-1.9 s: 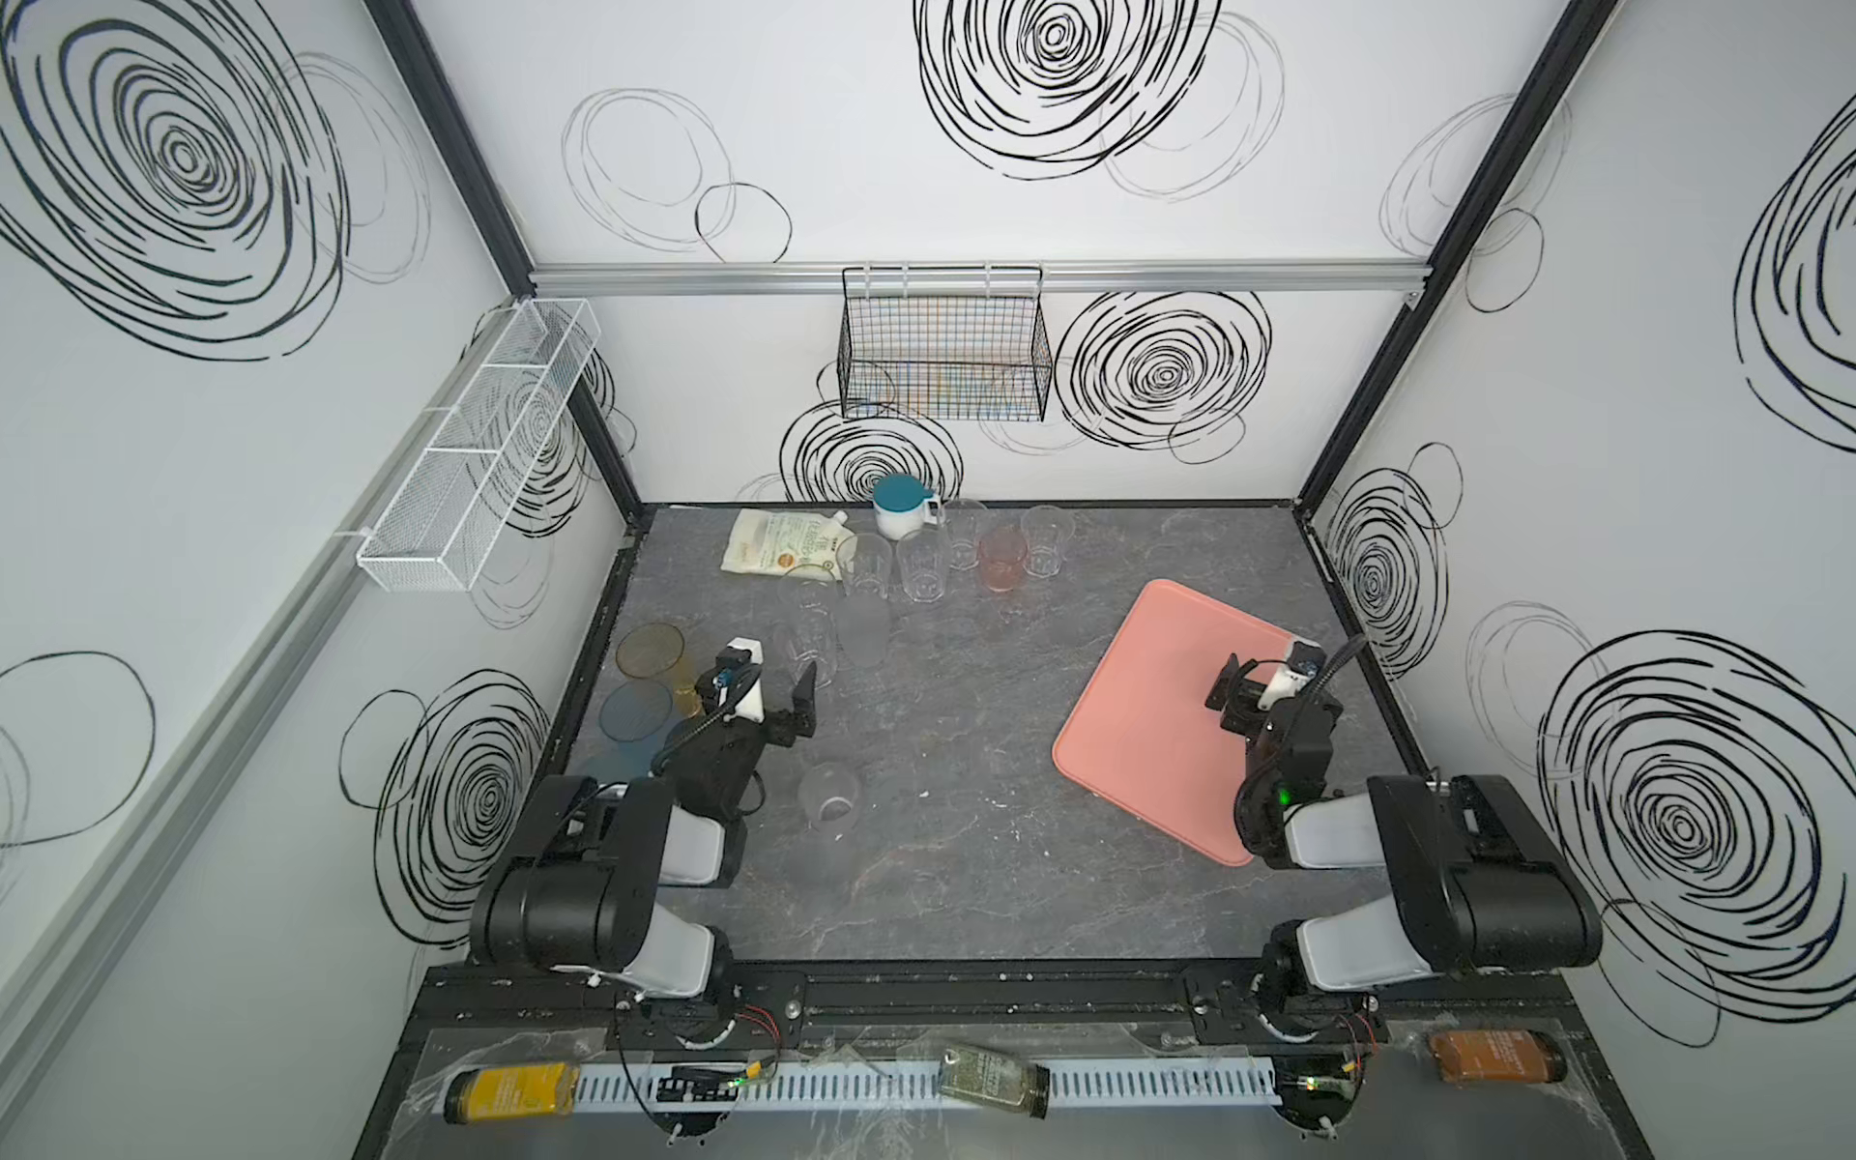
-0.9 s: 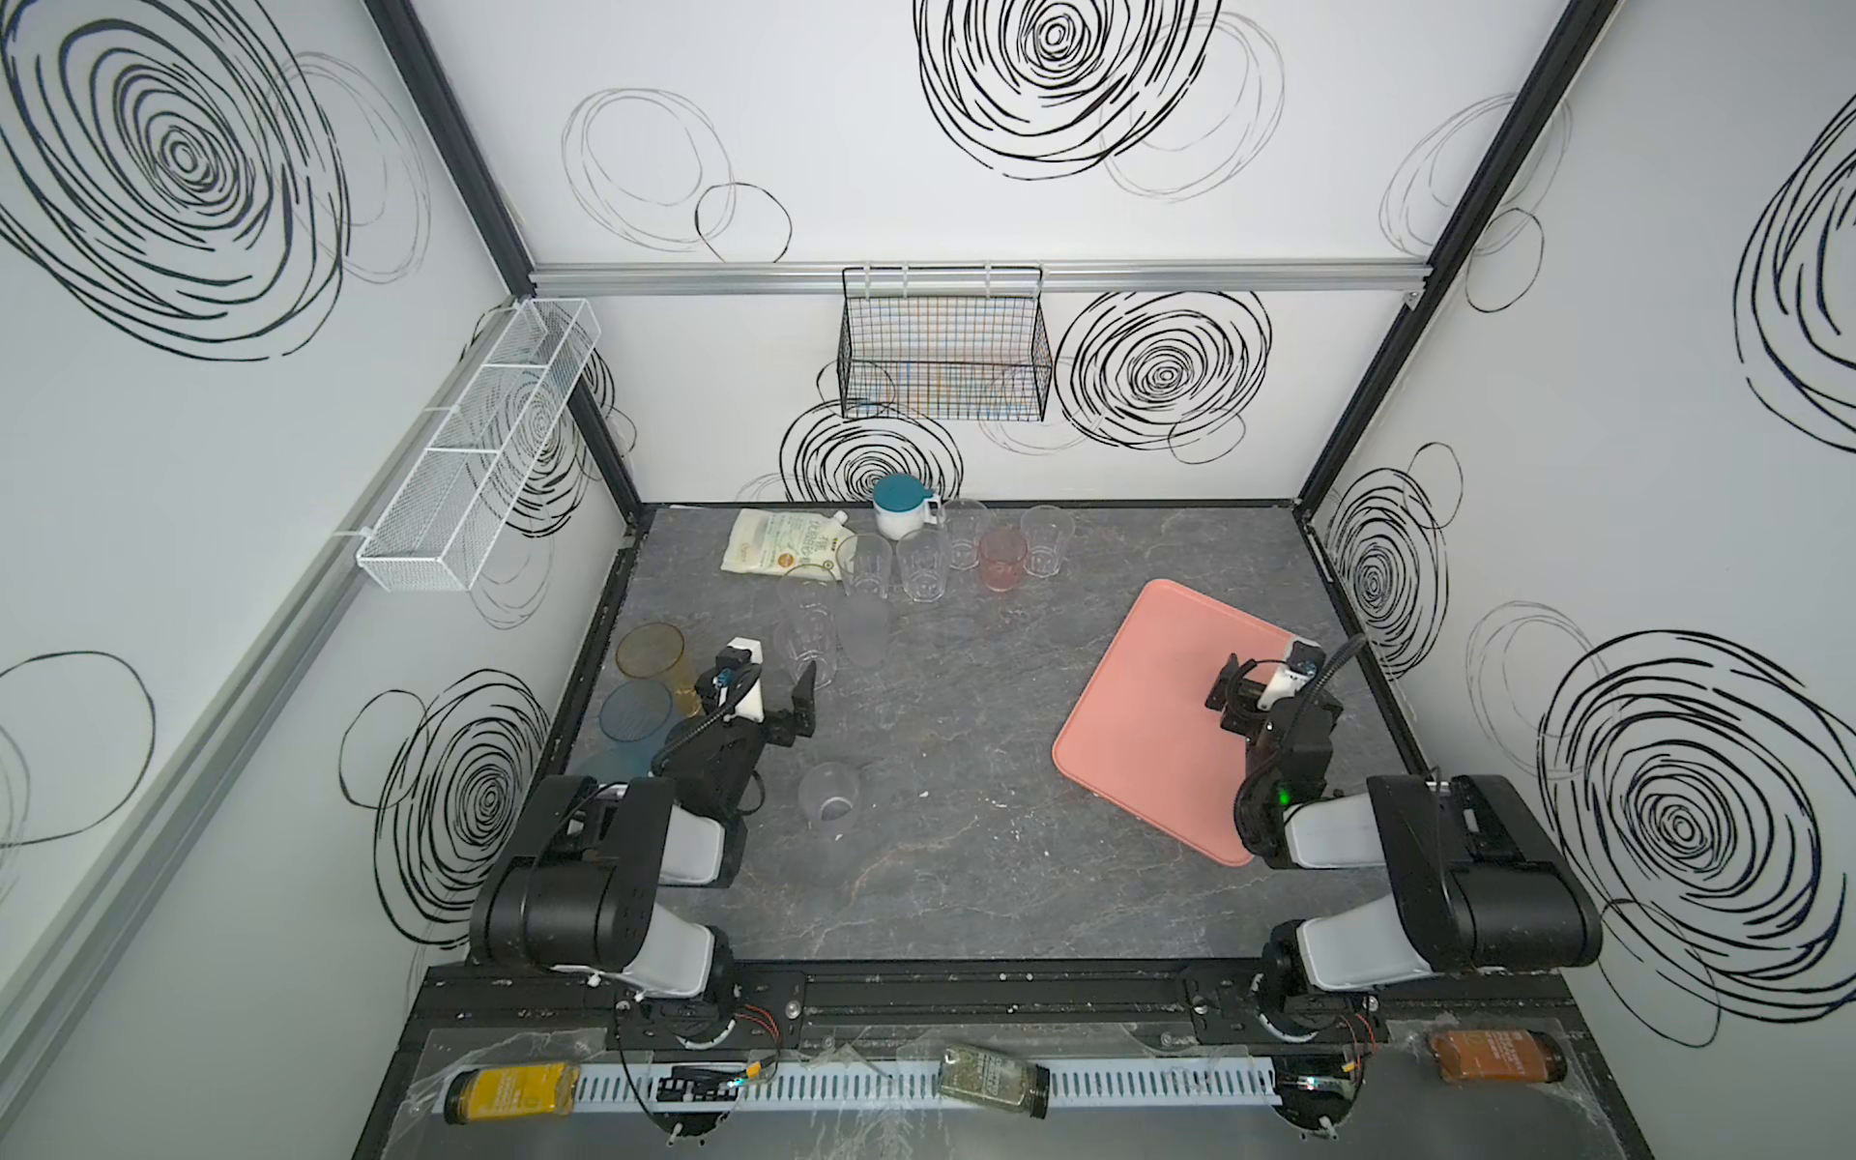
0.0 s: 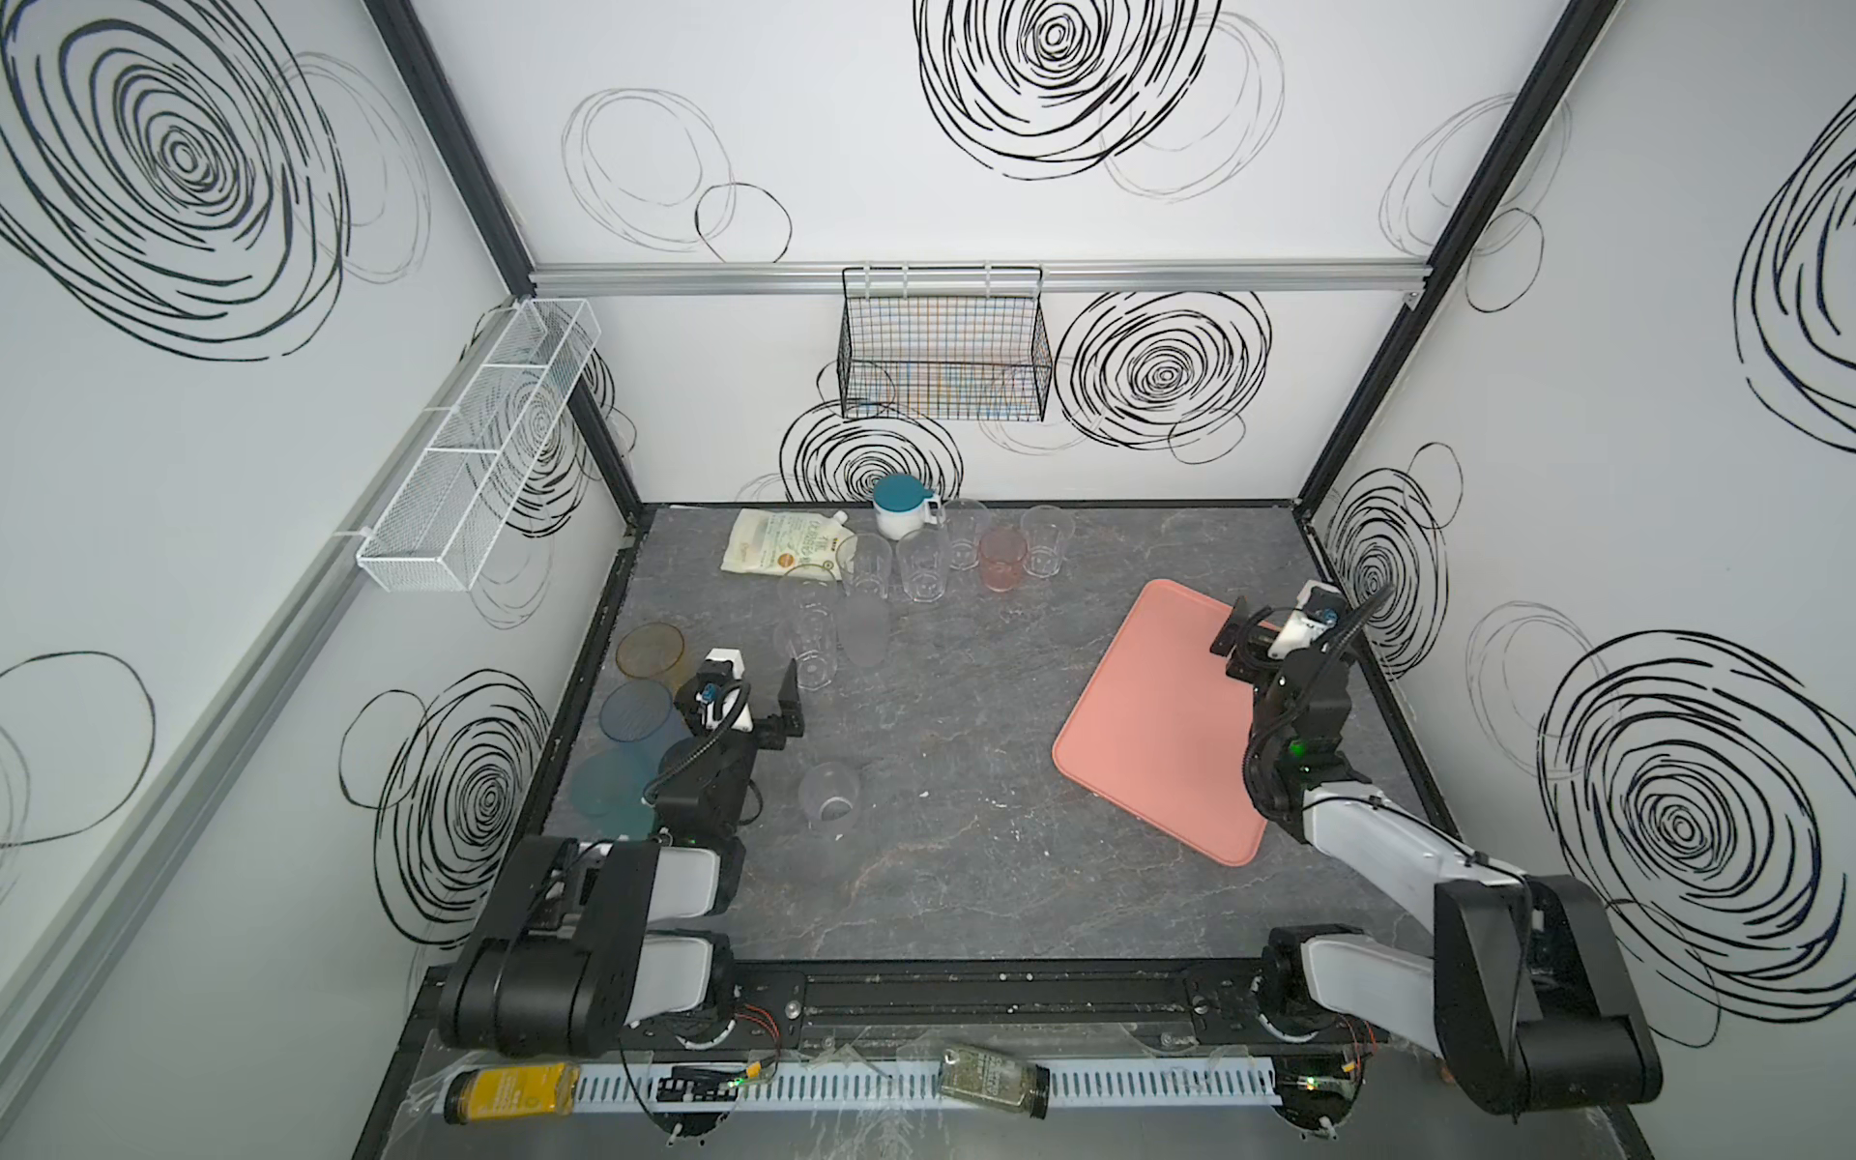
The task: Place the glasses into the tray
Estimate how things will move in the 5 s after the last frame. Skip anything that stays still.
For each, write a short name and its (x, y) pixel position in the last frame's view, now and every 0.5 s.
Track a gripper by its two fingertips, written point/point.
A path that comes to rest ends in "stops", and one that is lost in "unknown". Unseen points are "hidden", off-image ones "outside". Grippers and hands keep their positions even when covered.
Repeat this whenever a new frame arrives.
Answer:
pink tray: (1189, 716) (1189, 716) (1189, 716) (1185, 720) (1174, 731) (1169, 731) (1172, 731) (1143, 714) (1123, 706) (1117, 702) (1129, 712)
left gripper: (710, 658)/(795, 658) (702, 626)/(789, 621) (653, 589)/(745, 574) (721, 624)/(801, 624) (821, 665)/(883, 676) (954, 713)/(1006, 737) (1001, 725)/(1041, 748) (976, 720)/(1012, 746) (985, 726)/(1023, 750) (1065, 751)/(1103, 784) (1046, 755)/(1077, 781)
right gripper: (1224, 621)/(1285, 606) (1206, 644)/(1250, 623) (1131, 742)/(1154, 710) (1079, 788)/(1094, 754) (1037, 781)/(1053, 743) (1160, 725)/(1183, 687) (1241, 766)/(1270, 731) (1169, 797)/(1198, 767) (1129, 750)/(1155, 719) (1185, 713)/(1209, 681) (1176, 742)/(1199, 710)

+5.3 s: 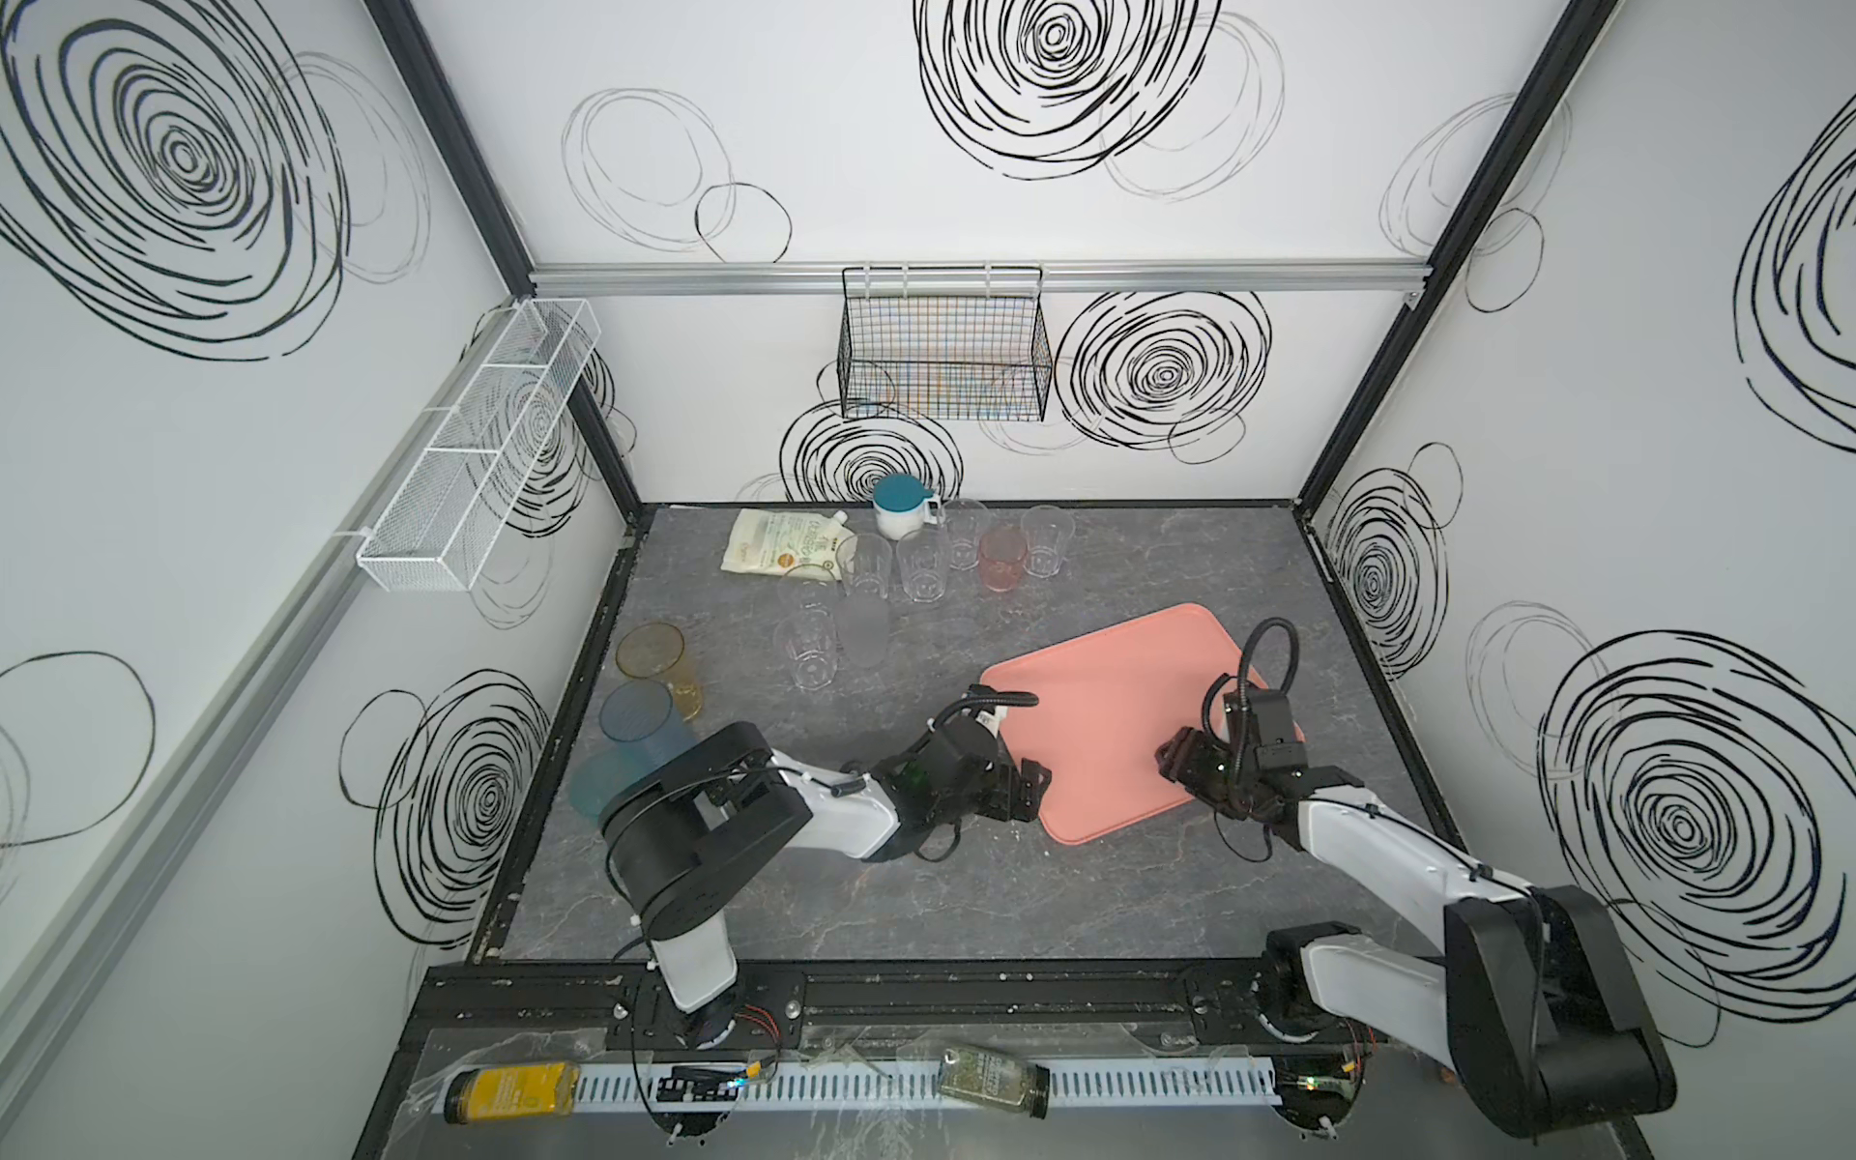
pink tray: (1137, 719) (1147, 728) (1148, 728) (1138, 734) (1119, 746) (1102, 757) stops
left gripper: (1021, 754)/(1047, 774) (1071, 757)/(1097, 781) (1112, 763)/(1145, 798) (1073, 749)/(1106, 783) (1008, 719)/(1043, 746) (940, 686)/(978, 705) (853, 629)/(900, 639) (793, 598)/(846, 604) (724, 579)/(780, 581) (683, 599)/(742, 597) (667, 620)/(727, 615)
right gripper: (1160, 766)/(1183, 734) (1171, 737)/(1196, 702) (1233, 676)/(1259, 642) (1223, 674)/(1248, 642) (1185, 687)/(1205, 654) (1139, 703)/(1155, 668) (1045, 733)/(1050, 694) (1027, 738)/(1028, 698) (1027, 737)/(1027, 696) (1019, 738)/(1019, 697) (1012, 740)/(1012, 700)

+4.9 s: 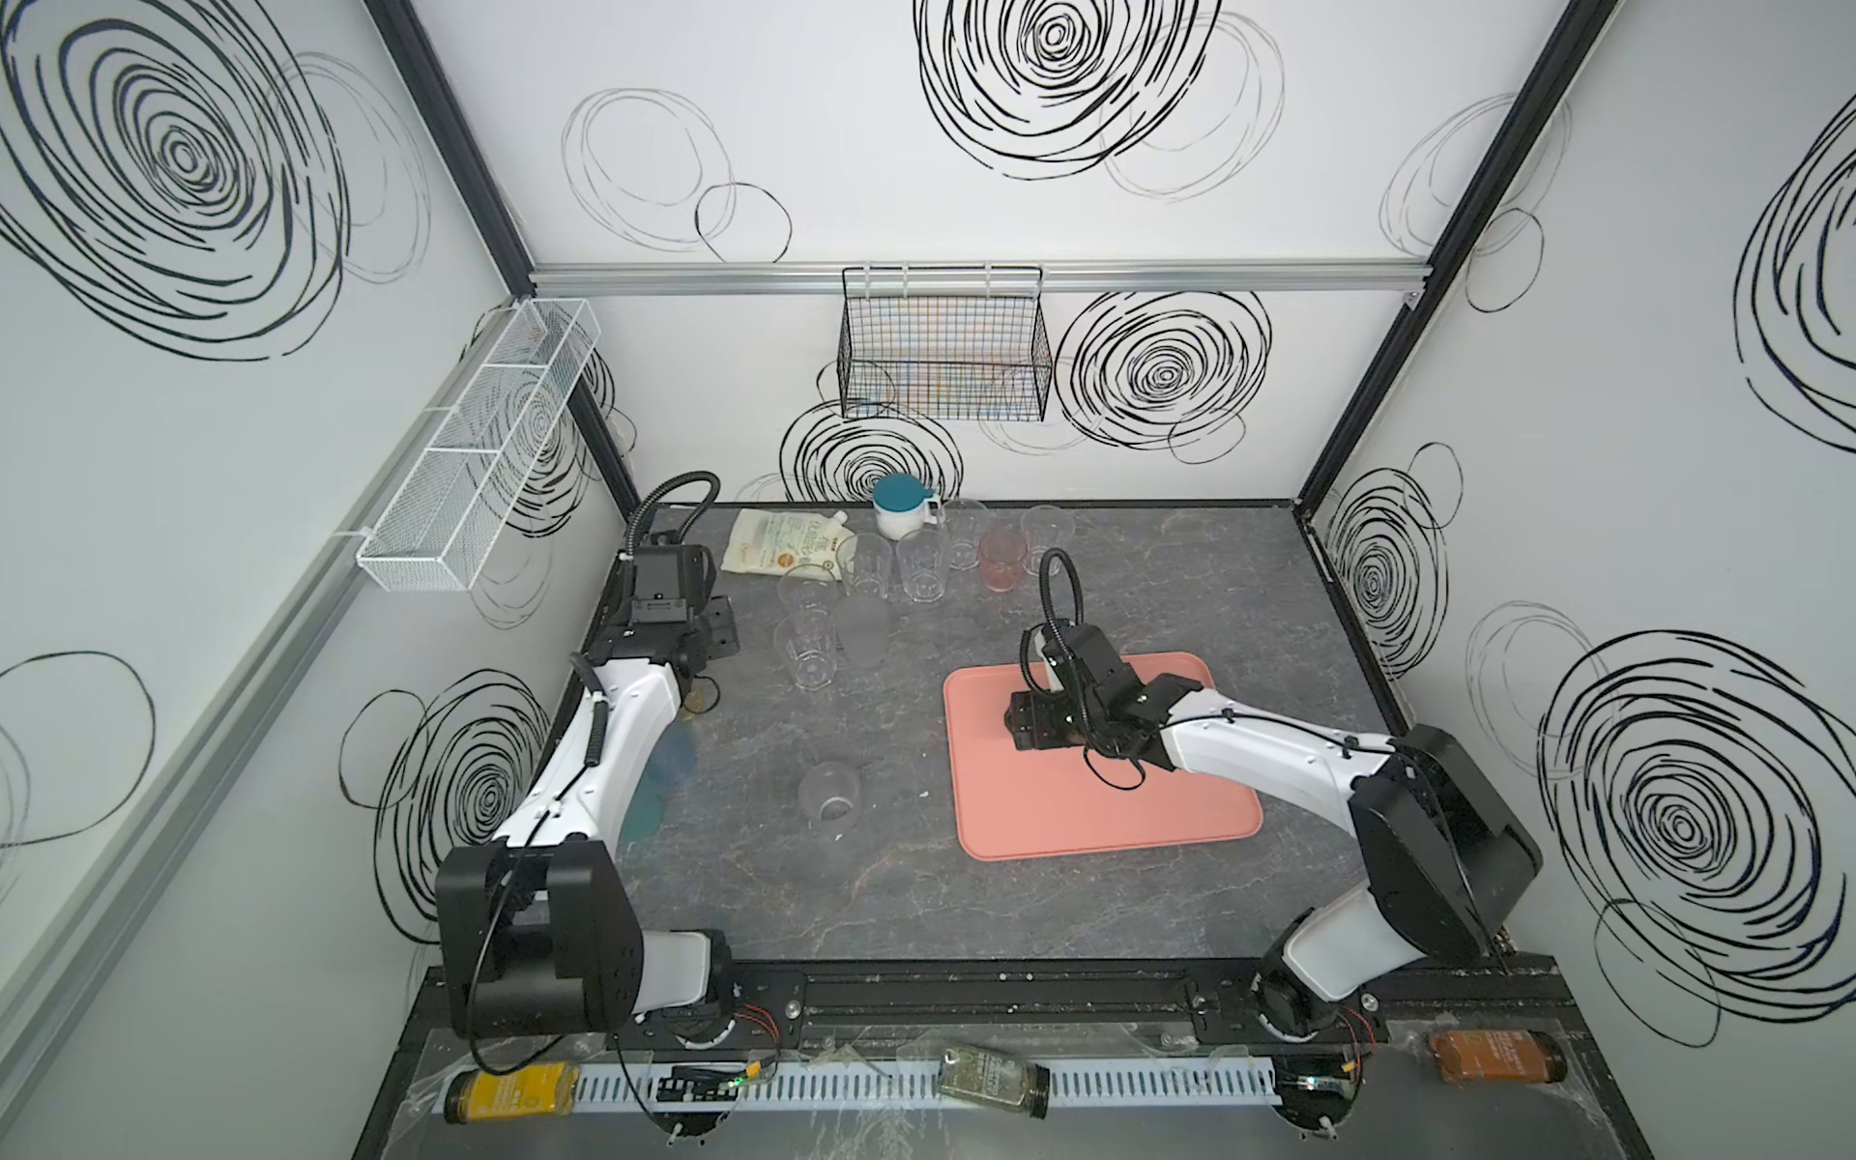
amber tumbler: (661, 667) (661, 667) (661, 667) hidden hidden hidden (977, 679) stops
left gripper: (667, 618)/(728, 612) (670, 635)/(719, 632) (679, 638)/(716, 635) (687, 629)/(722, 626) (725, 589)/(760, 589) (841, 631)/(872, 639) (957, 673)/(984, 689) (976, 677)/(1002, 694) (970, 671)/(996, 689) (966, 667)/(993, 684) (969, 648)/(1008, 670)
right gripper: (1012, 739)/(1012, 699) (1009, 745)/(1009, 705) (1003, 745)/(1003, 705) (1001, 745)/(1001, 702) (1003, 734)/(1003, 690) (1038, 731)/(1040, 688) (1072, 728)/(1077, 685) (1073, 732)/(1078, 689) stops

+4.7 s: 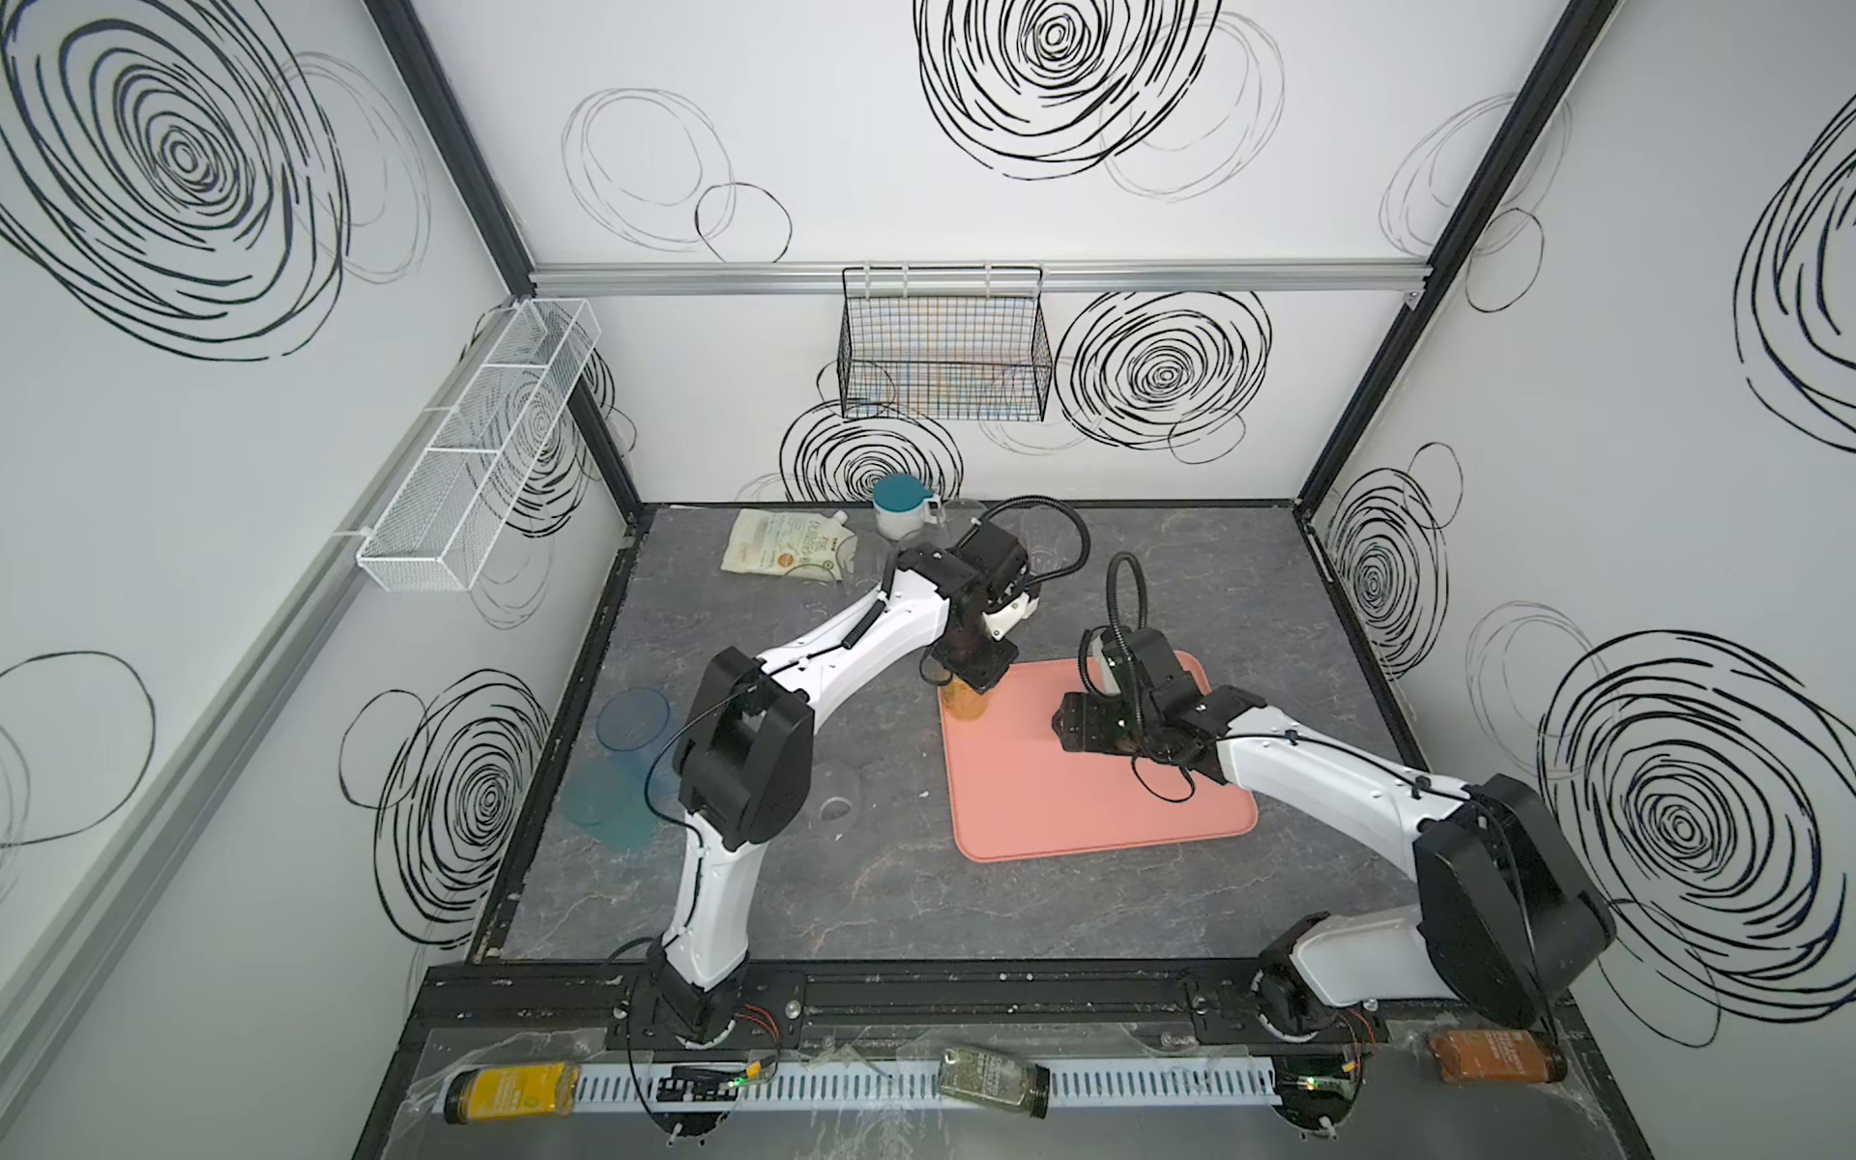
blue tumbler: (647, 731) (647, 731) (647, 731) (647, 731) (647, 731) hidden hidden hidden hidden (941, 746) (983, 747)
left gripper: (966, 667)/(995, 684) (970, 636)/(1016, 660) (876, 604)/(923, 614) (713, 623)/(767, 626) (660, 655)/(720, 653) (660, 672)/(714, 670) (667, 687)/(712, 684) (706, 666)/(746, 665) (818, 703)/(853, 712) (928, 750)/(957, 767) (978, 743)/(1007, 760)
right gripper: (1058, 742)/(1064, 699) (1061, 738)/(1067, 694) (1027, 741)/(1028, 695) (948, 766)/(946, 719) (963, 769)/(961, 723) (983, 766)/(980, 720) (997, 764)/(994, 717) (1006, 767)/(1005, 721) (1035, 763)/(1037, 716) (1064, 758)/(1067, 712) (1059, 764)/(1065, 718)

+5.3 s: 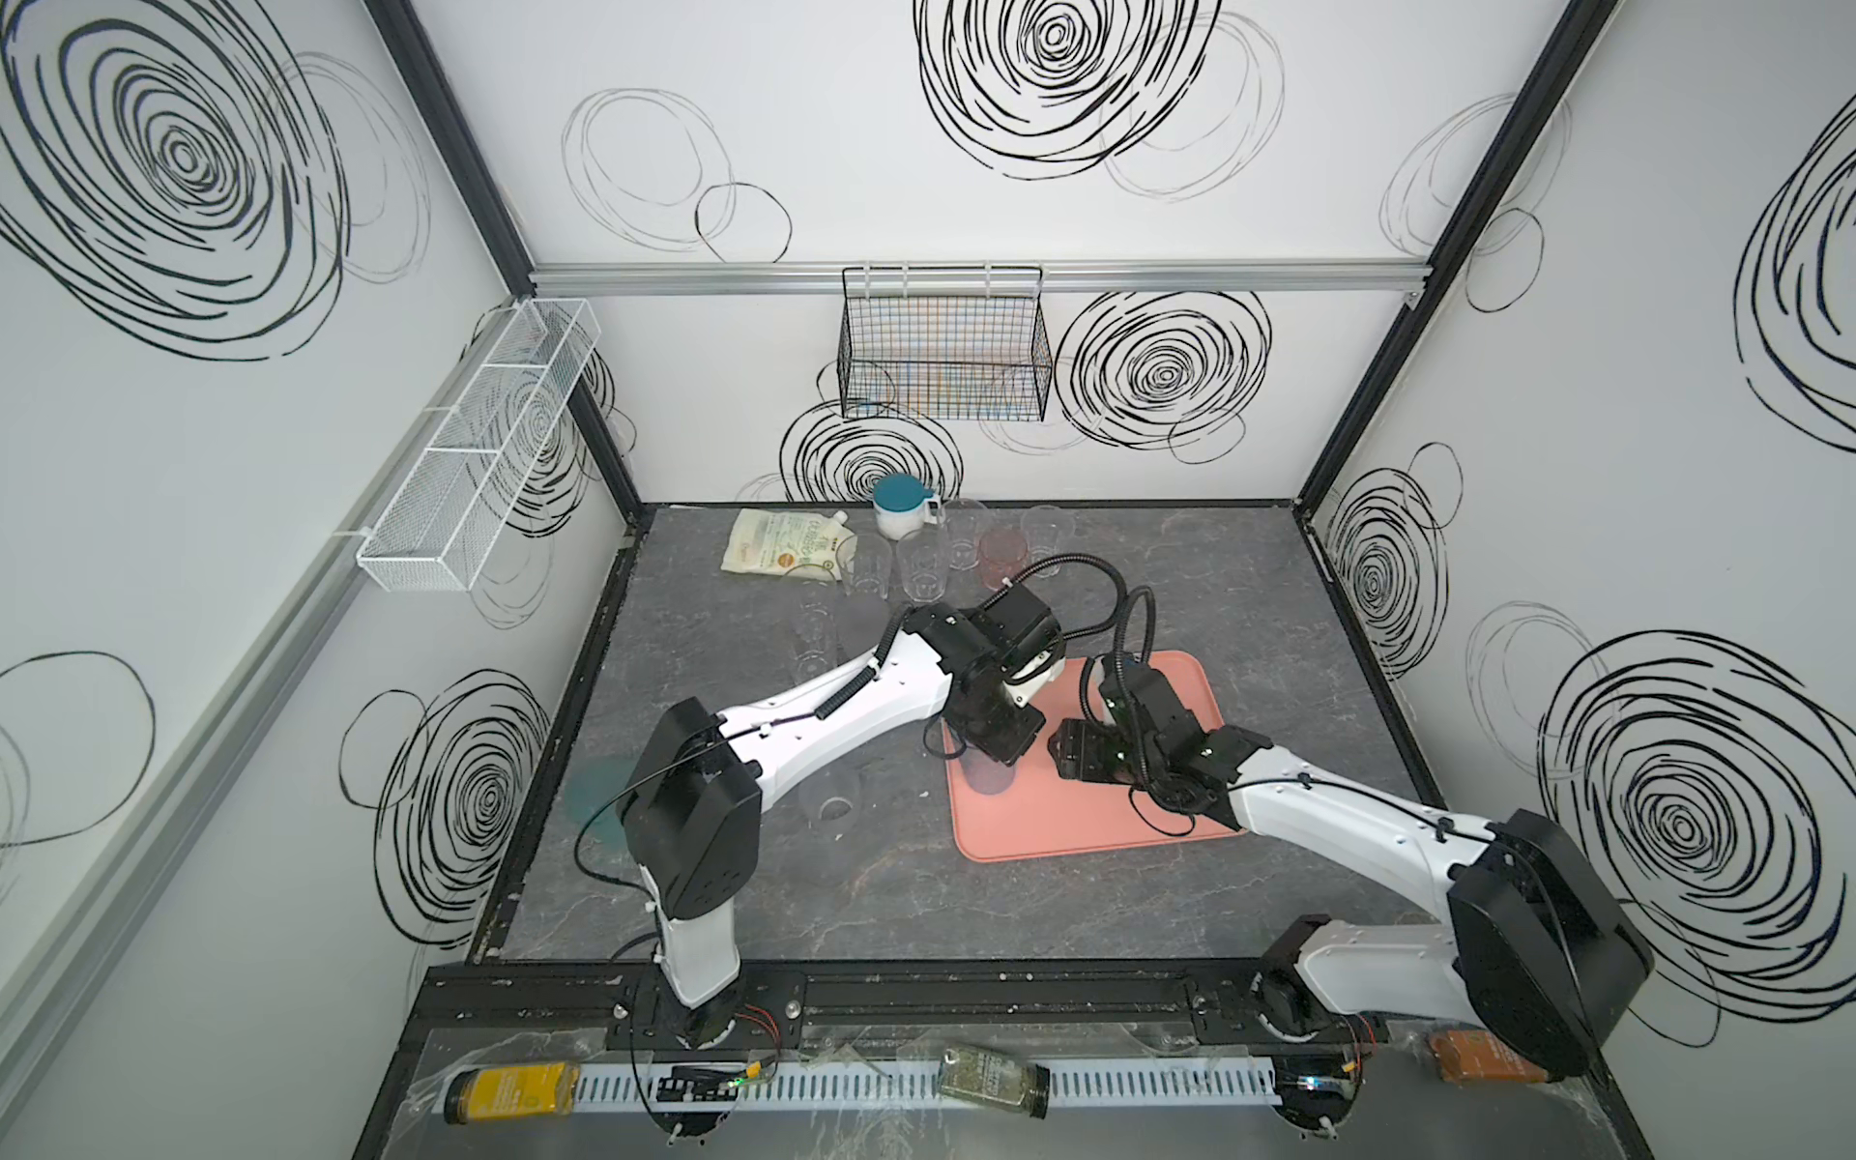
left gripper: (986, 737)/(1015, 754) (977, 722)/(1011, 743) (966, 713)/(1007, 733) (935, 672)/(981, 695) (733, 633)/(793, 637) (649, 664)/(711, 666) (628, 718)/(689, 727) (642, 736)/(688, 742) (652, 726)/(690, 731) (736, 644)/(774, 644) (850, 663)/(886, 668)
right gripper: (1053, 768)/(1058, 722) (1025, 794)/(1028, 750) (1010, 790)/(1013, 746) (1028, 772)/(1030, 726) (1008, 759)/(1008, 713) (1012, 756)/(1011, 709) (1031, 754)/(1028, 708) (1029, 756)/(1028, 708) (1027, 754)/(1024, 708) (1060, 739)/(1059, 692) (1091, 726)/(1092, 684)

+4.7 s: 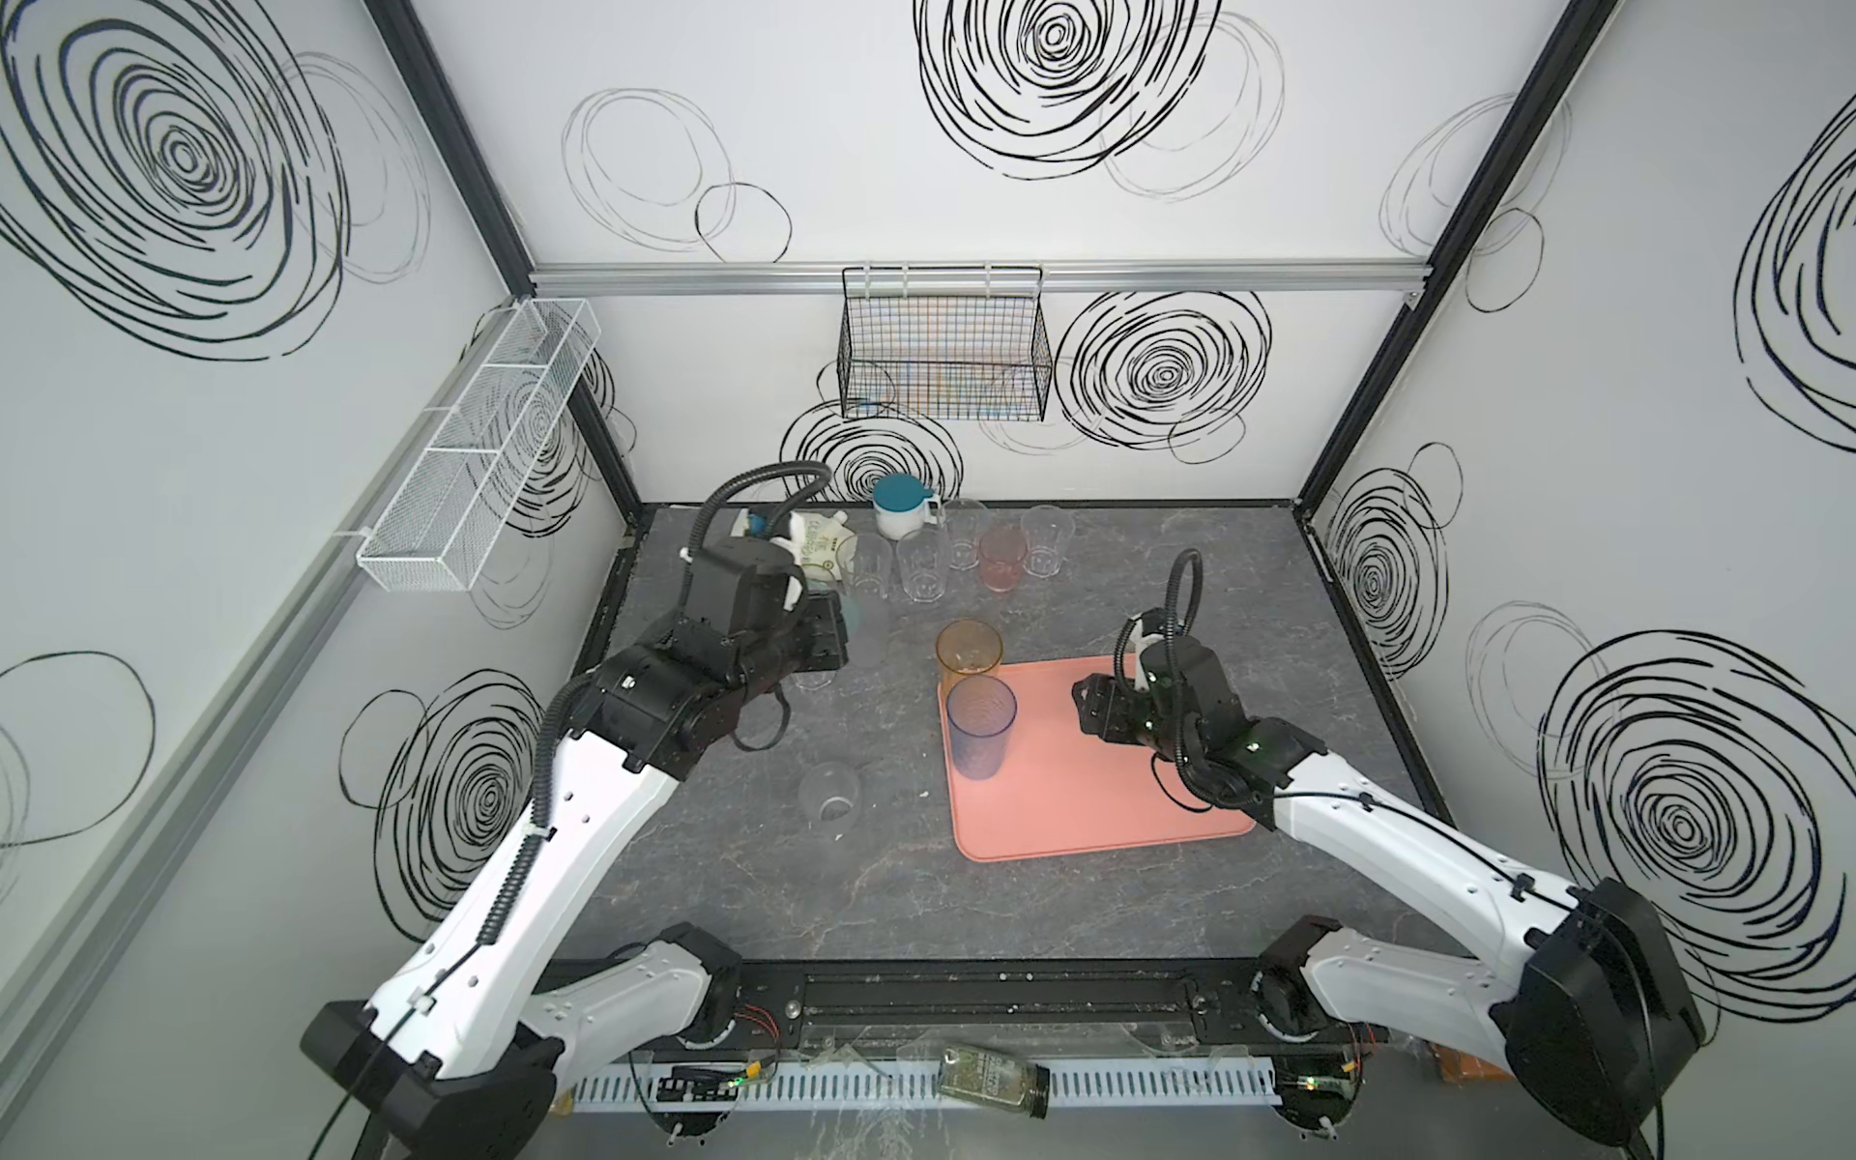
left gripper: (800, 612)/(838, 612) (893, 708)/(928, 717) (985, 804)/(1017, 823) (994, 806)/(1032, 827) (984, 754)/(1030, 777) (877, 662)/(925, 675) (766, 617)/(812, 626) (731, 614)/(778, 628) (731, 614)/(778, 628) (757, 615)/(802, 625) (780, 615)/(824, 621)
right gripper: (1079, 725)/(1079, 681) (1101, 728)/(1104, 685) (1124, 730)/(1129, 689) (1120, 733)/(1126, 692) (1105, 731)/(1111, 689) (1077, 680)/(1084, 639) (1061, 588)/(1074, 552) (1054, 546)/(1069, 516) (1055, 547)/(1068, 521) (1064, 560)/(1076, 536) (1070, 571)/(1082, 548)

